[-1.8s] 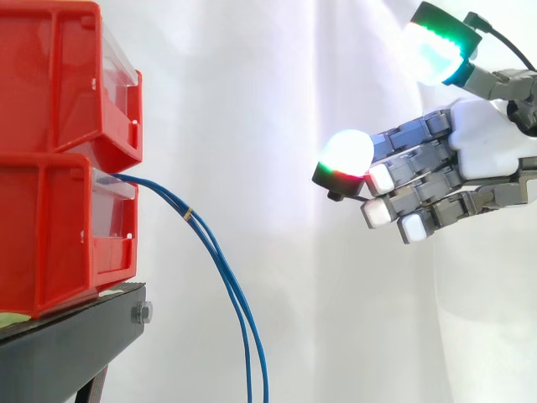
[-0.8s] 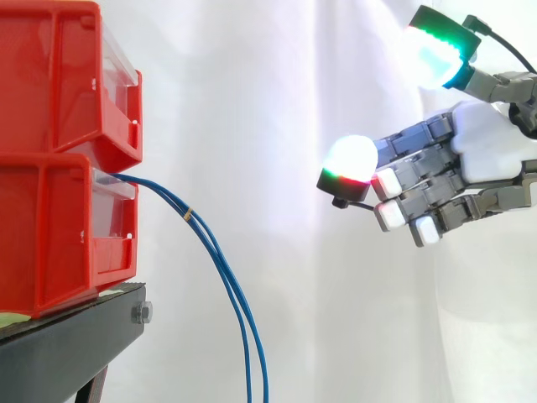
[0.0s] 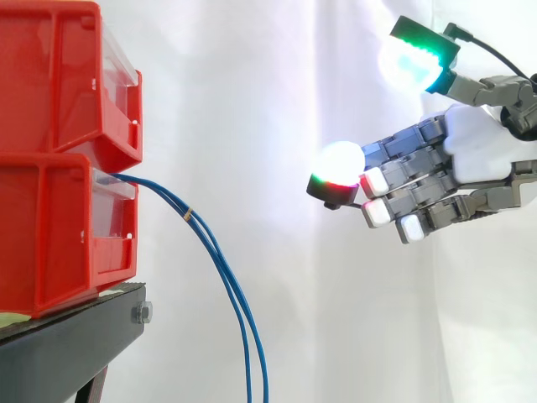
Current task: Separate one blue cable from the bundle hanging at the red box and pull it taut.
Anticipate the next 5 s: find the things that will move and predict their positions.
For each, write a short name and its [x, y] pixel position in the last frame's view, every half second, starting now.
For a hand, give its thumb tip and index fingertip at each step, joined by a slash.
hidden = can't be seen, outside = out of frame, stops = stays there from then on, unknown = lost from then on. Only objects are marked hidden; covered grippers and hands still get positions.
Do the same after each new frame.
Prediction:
blue cable: [225, 259] [225, 259] [225, 259] [225, 259] [225, 259] [225, 259] [225, 259] [225, 259] [226, 258] [246, 246] [244, 244]
blue cable: [222, 260] [222, 260] [222, 260] [222, 260] [222, 260] [222, 260] [222, 260] [222, 260] [224, 260] [242, 246] [239, 241]
blue cable: [216, 259] [216, 259] [216, 259] [216, 259] [216, 259] [216, 259] [215, 259] [213, 259] [215, 258] [226, 246] [227, 244]
five-fingered robot hand: [396, 73]/[340, 158] [385, 70]/[329, 153] [355, 123]/[301, 199] [325, 183]/[274, 254] [307, 205]/[242, 282] [293, 210]/[228, 287] [284, 222]/[219, 300] [279, 220]/[211, 299] [271, 195]/[202, 273] [258, 163]/[198, 230] [248, 156]/[194, 218]

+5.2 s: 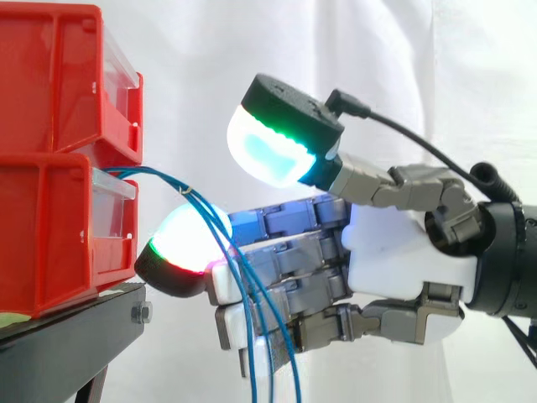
blue cable: [235, 247] [252, 241] [267, 227] [282, 213] [297, 197] [279, 193] [285, 193] [288, 198] [288, 206] stops
blue cable: [229, 243] [249, 243] [258, 228] [266, 213] [274, 199] [278, 196] [273, 193] [276, 197] [277, 202] [273, 204] [268, 202]
blue cable: [223, 248] [246, 242] [256, 227] [261, 211] [263, 193] [275, 195] [265, 186] [264, 193] [266, 199] [264, 215] [256, 233]
five-fingered robot hand: [246, 161]/[191, 224] [234, 178]/[192, 228] [230, 170]/[195, 199] [237, 164]/[204, 184] [251, 158]/[218, 178] [237, 146]/[226, 174] [247, 148]/[227, 173] [240, 147]/[223, 175] [240, 152]/[224, 180] [247, 156]/[233, 188] [249, 155]/[237, 193]

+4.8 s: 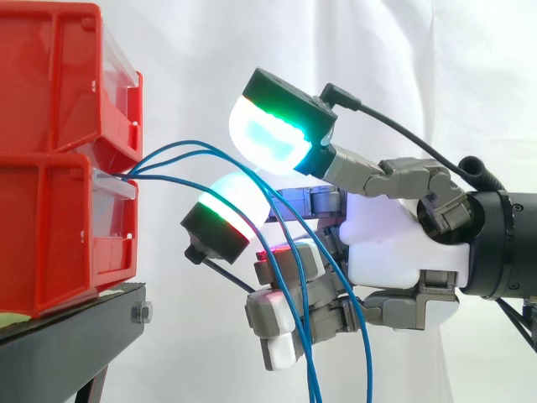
blue cable: [285, 205] [285, 212] [270, 212] [258, 218] [254, 222] [250, 225] [323, 200] [276, 218] [243, 232] [244, 232] [259, 224]
blue cable: [268, 200] [268, 206] [262, 212] [249, 222] [246, 224] [237, 221] [312, 193] [270, 214] [239, 230] [242, 230] [256, 221]
blue cable: [256, 233] [255, 233] [251, 234] [244, 234] [242, 233] [242, 236] [204, 259] [172, 275] [155, 284] stops
five-fingered robot hand: [248, 149]/[237, 192] [250, 165]/[237, 195] [253, 164]/[231, 195] [248, 151]/[222, 194] [246, 146]/[218, 196] [244, 141]/[216, 199] [244, 139]/[217, 202] [246, 148]/[205, 209] [245, 159]/[194, 215] [237, 179]/[190, 208] [234, 169]/[197, 197]

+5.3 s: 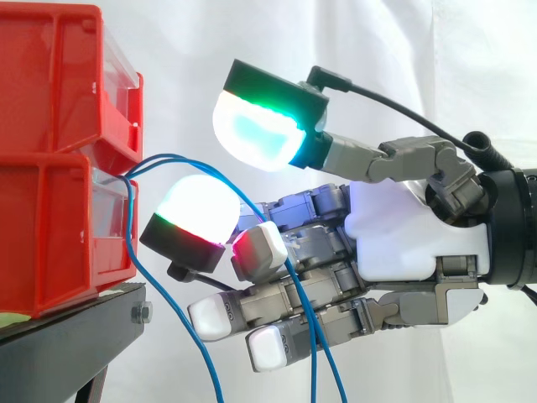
blue cable: [263, 222] [274, 218] [278, 217] [281, 216] [277, 218] [279, 221] [278, 218] [286, 217] [285, 214] [292, 215] [284, 215]
blue cable: [259, 217] [269, 212] [272, 210] [275, 209] [273, 215] [273, 220] [272, 213] [279, 217] [279, 210] [283, 217] [280, 211]
five-fingered robot hand: [235, 147]/[202, 196] [232, 167]/[215, 190] [233, 164]/[219, 190] [234, 162]/[223, 190] [237, 162]/[225, 197] [234, 166]/[223, 201] [239, 149]/[225, 197] [235, 168]/[231, 197] [237, 158]/[235, 193] [233, 166]/[235, 198] [237, 165]/[238, 198]

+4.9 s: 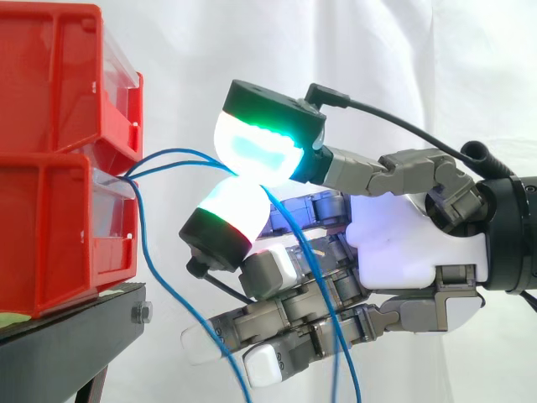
blue cable: [284, 213] [287, 223] [283, 224] [274, 243] [270, 243] [268, 243] [274, 233] [277, 231] [306, 200] stops
blue cable: [279, 208] [283, 222] [278, 222] [276, 243] [276, 237] [274, 238] [265, 236] [266, 236] [297, 207] [234, 239] [238, 242]
blue cable: [167, 286] [160, 288] [169, 287] [160, 287] [160, 287] [162, 287] [159, 287] stops
five-fingered robot hand: [237, 163]/[237, 196] [234, 172]/[241, 208] [239, 176]/[240, 212] [256, 214]/[264, 273] [255, 208]/[252, 264] [248, 203]/[245, 259] [249, 212]/[243, 240] [251, 211]/[242, 232] [274, 179]/[268, 200] [308, 200]/[275, 200] [279, 153]/[275, 203]

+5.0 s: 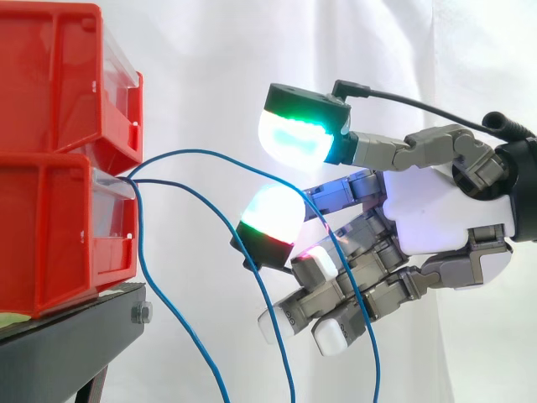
blue cable: [309, 201] [317, 203] [311, 199] [313, 195] [318, 197] [320, 209] [322, 213] stops
blue cable: [238, 242] [237, 243] [234, 245] [233, 245] [233, 245] [231, 247] stops
five-fingered robot hand: [279, 153]/[275, 203] [280, 175]/[280, 205] [282, 174]/[280, 205] [282, 170]/[283, 200] [285, 172]/[289, 201] [291, 187]/[294, 216] [291, 190]/[293, 219] stops

